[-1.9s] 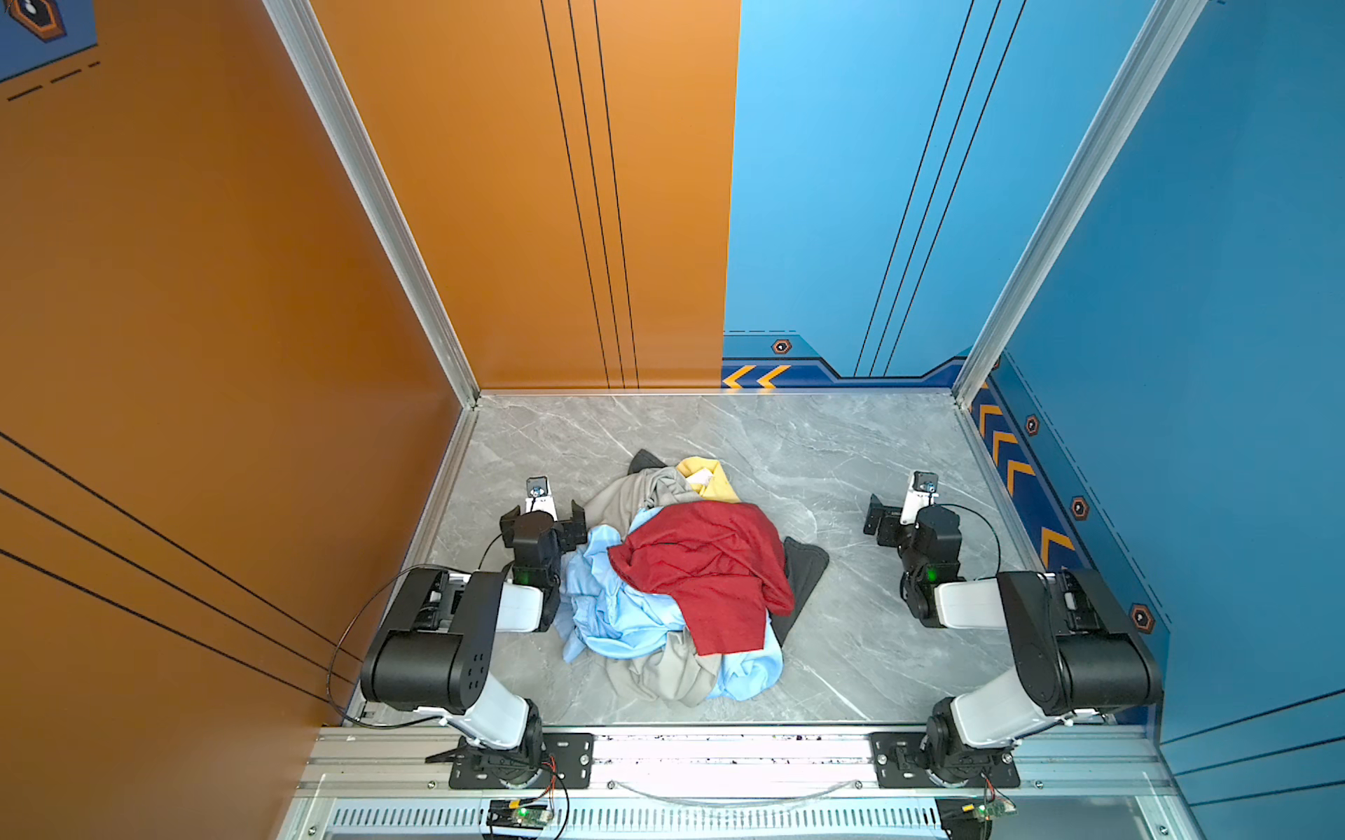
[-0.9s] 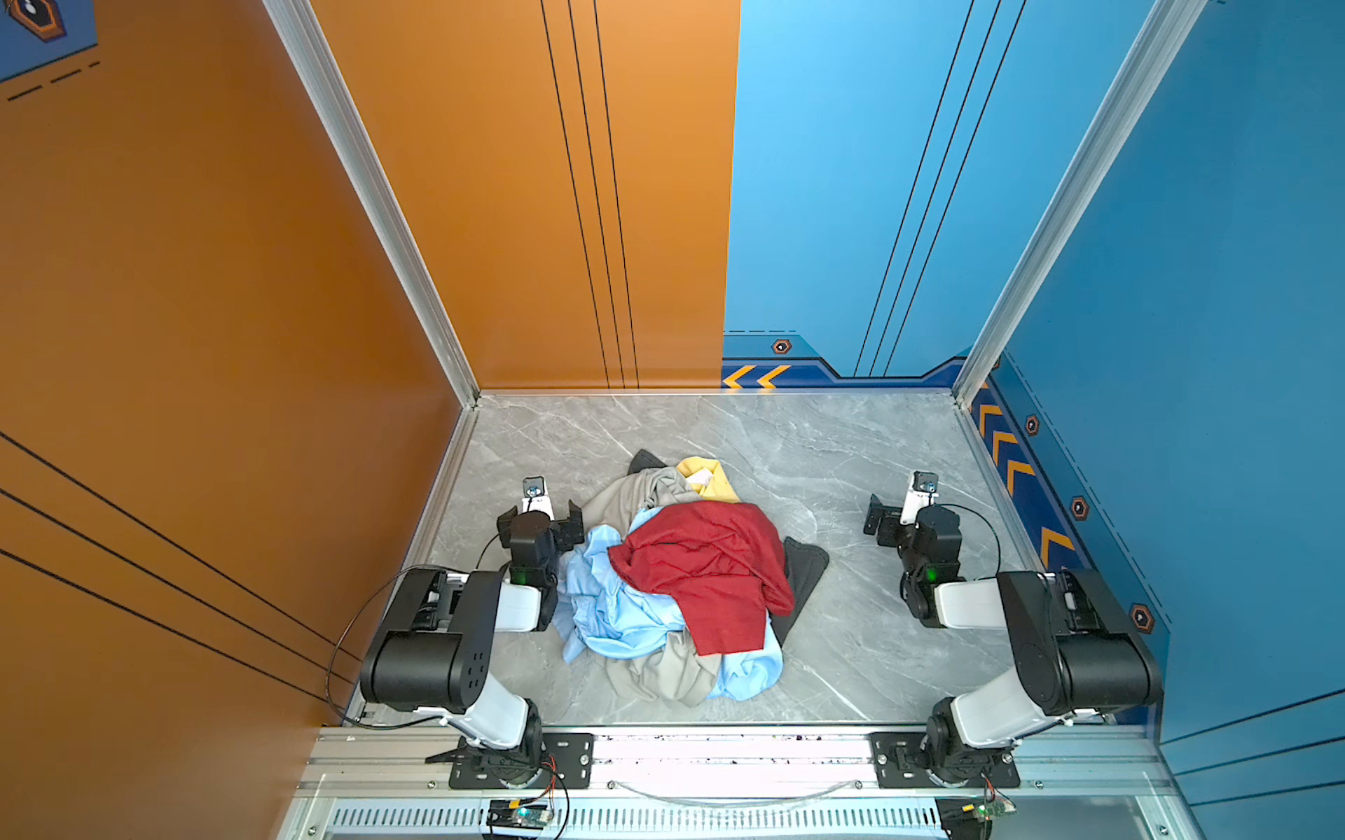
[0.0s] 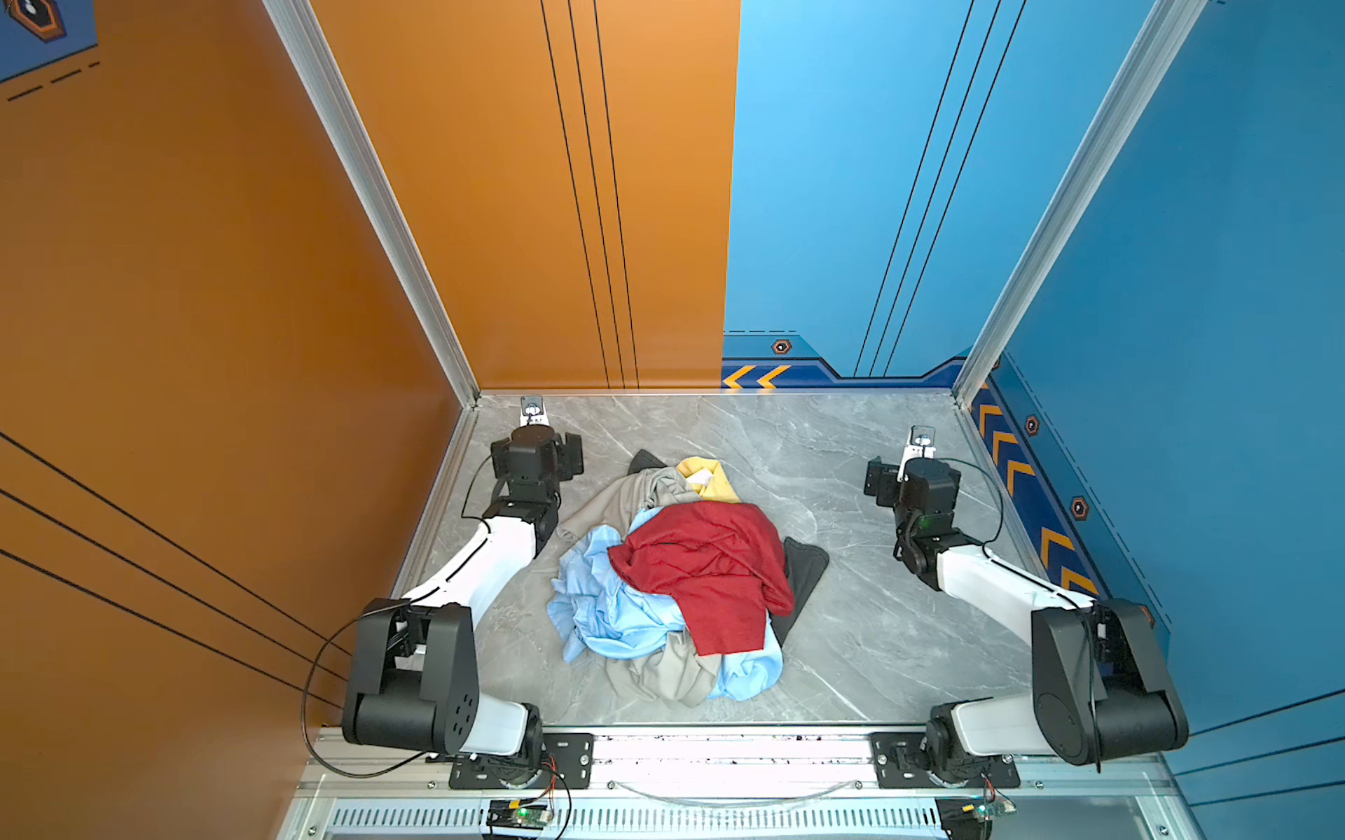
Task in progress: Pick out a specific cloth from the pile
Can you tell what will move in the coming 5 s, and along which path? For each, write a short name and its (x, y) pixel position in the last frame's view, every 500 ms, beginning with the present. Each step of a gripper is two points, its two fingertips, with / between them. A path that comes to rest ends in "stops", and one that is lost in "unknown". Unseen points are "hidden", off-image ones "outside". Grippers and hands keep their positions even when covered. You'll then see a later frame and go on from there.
yellow cloth: (708, 487) (708, 487) (708, 487) (708, 487) (708, 487) (708, 487) (708, 487) (706, 483) (702, 471) (698, 463) (698, 454)
robot's left gripper: (510, 441)/(565, 436) (503, 389)/(560, 381) (537, 399)/(591, 389) (587, 447)/(634, 437) (609, 469)/(657, 462) (615, 481)/(663, 475) (616, 484)/(664, 478) (616, 483)/(663, 478) (615, 483)/(662, 479) (616, 483)/(664, 480) (609, 457)/(659, 454)
robot's right gripper: (879, 460)/(935, 466) (886, 372)/(945, 383) (795, 358)/(841, 361) (737, 424)/(768, 424) (712, 455)/(738, 455) (702, 465)/(724, 465) (692, 471)/(713, 472) (693, 467)/(694, 467) (694, 443)/(695, 443) (683, 426)/(685, 426) (688, 415)/(689, 415)

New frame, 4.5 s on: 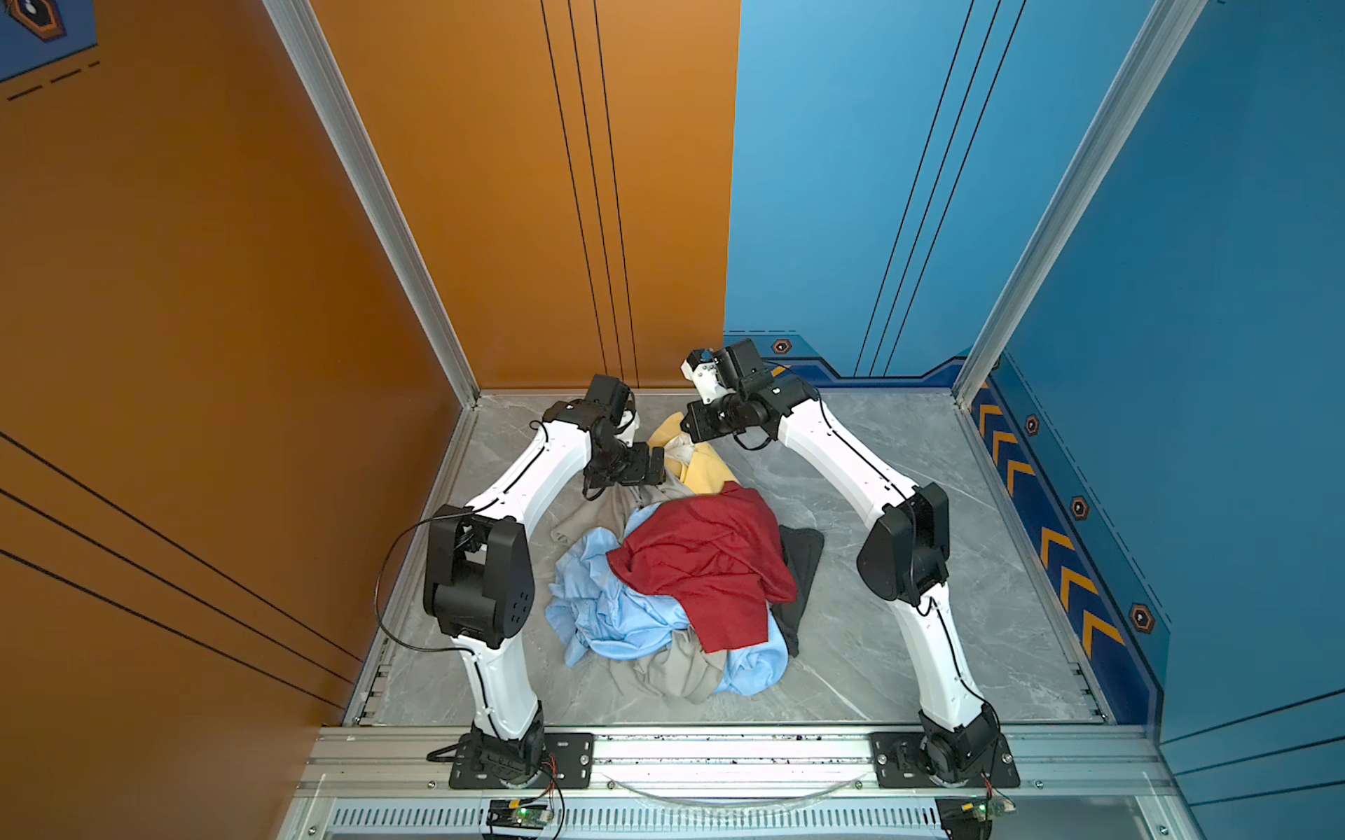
yellow cloth: (698, 462) (698, 454) (698, 444) (697, 431) (701, 413) (718, 393) (770, 379) (848, 365) (905, 363) (882, 404) (883, 430)
robot's left gripper: (616, 482)/(664, 479) (608, 455)/(658, 452) (603, 448)/(651, 442) (601, 433)/(648, 424) (601, 412)/(646, 400) (605, 394)/(649, 383) (611, 393)/(654, 382) (632, 403)/(674, 392) (644, 390)/(685, 380) stops
robot's right gripper: (684, 426)/(685, 425) (688, 414)/(689, 414) (695, 397)/(696, 396) (694, 371)/(695, 370) (706, 339)/(707, 339) (739, 298)/(741, 298) (798, 269)/(799, 269) (904, 245)/(906, 245) (959, 244)/(960, 244) (897, 304)/(898, 304) (963, 373)/(964, 374)

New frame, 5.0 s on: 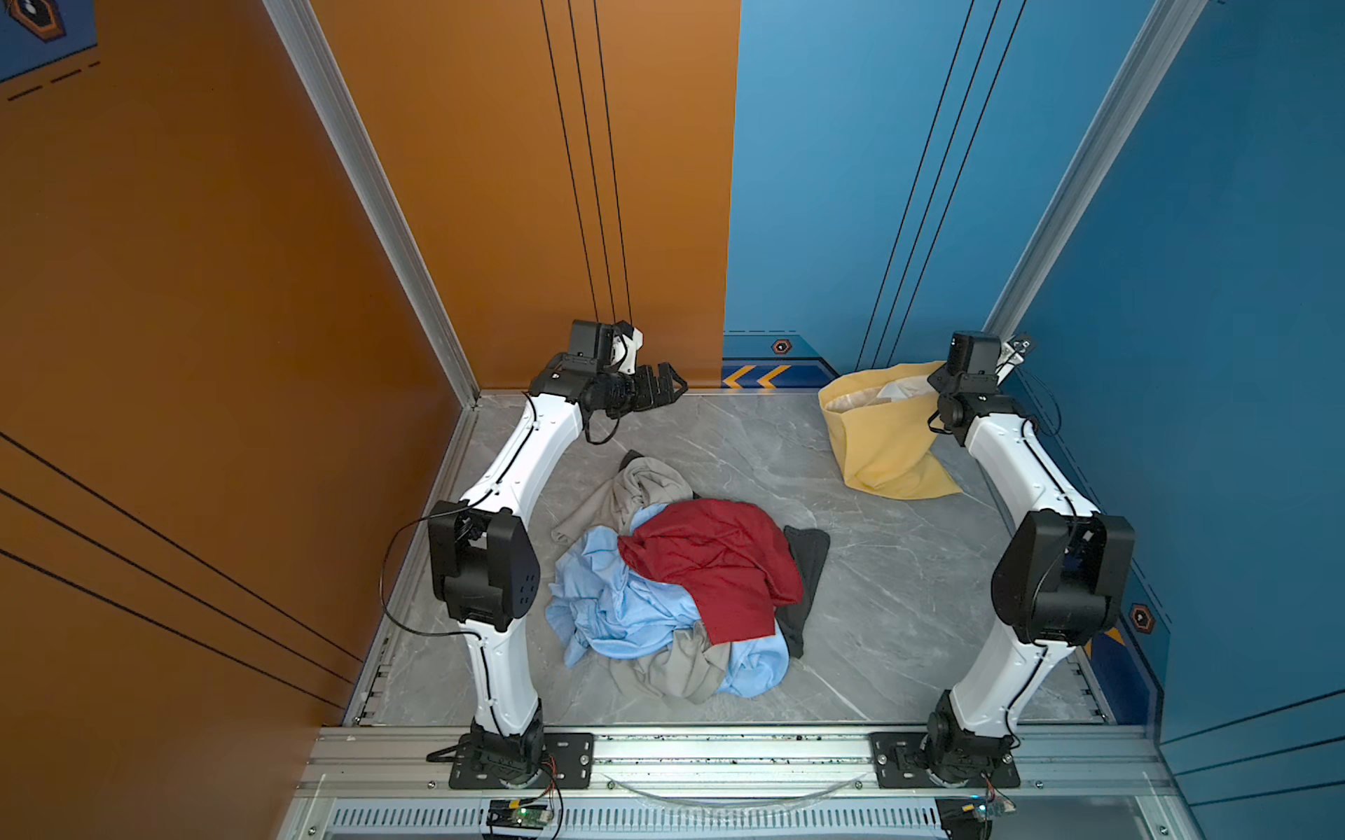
yellow cloth: (885, 430) (893, 444) (881, 449) (871, 447) (872, 449) (876, 447) (880, 453) (877, 458) (880, 463) (897, 450) (909, 440)
robot's left gripper: (646, 398)/(686, 387) (646, 398)/(686, 387) (640, 416)/(681, 405) (636, 417)/(678, 406) (635, 416)/(677, 406) (636, 414)/(678, 403) (639, 414)/(680, 403) (640, 414)/(681, 404) (640, 414)/(682, 404) (630, 424)/(673, 415) (518, 457)/(569, 443)
robot's right gripper: (967, 377)/(968, 378) (976, 435)/(977, 436) (946, 470)/(947, 471) (906, 466)/(906, 467) (897, 470)/(900, 476) (904, 432)/(926, 461) (852, 356)/(890, 377) (811, 402)/(845, 414) (826, 458)/(858, 467) (857, 446)/(889, 460) (864, 422)/(910, 440)

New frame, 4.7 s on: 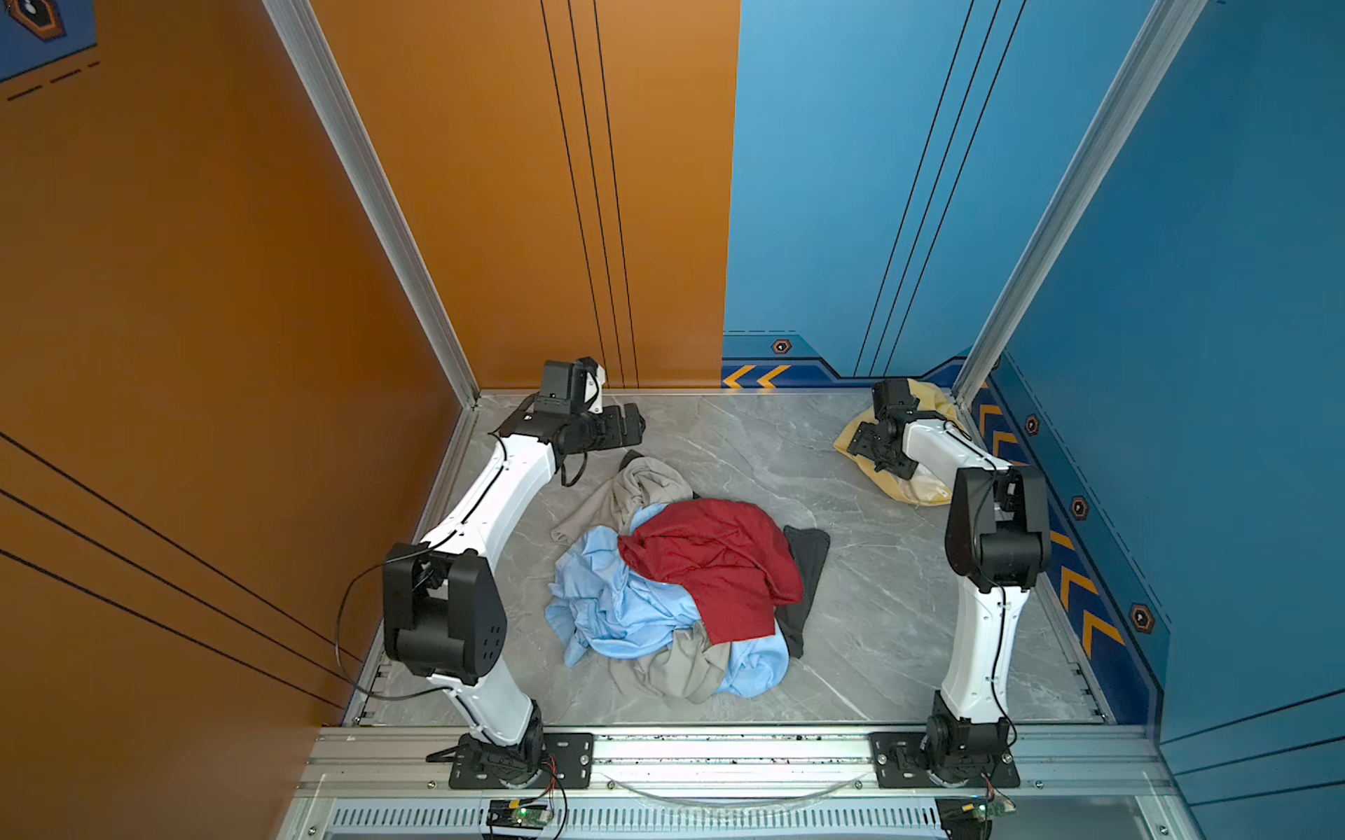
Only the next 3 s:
robot's left gripper: (595, 431)/(642, 424) (495, 501)/(547, 484) (494, 517)/(546, 504) (499, 515)/(550, 503) (513, 503)/(564, 494) stops
robot's right gripper: (860, 448)/(898, 465) (865, 441)/(915, 455) (880, 500)/(935, 509) stops

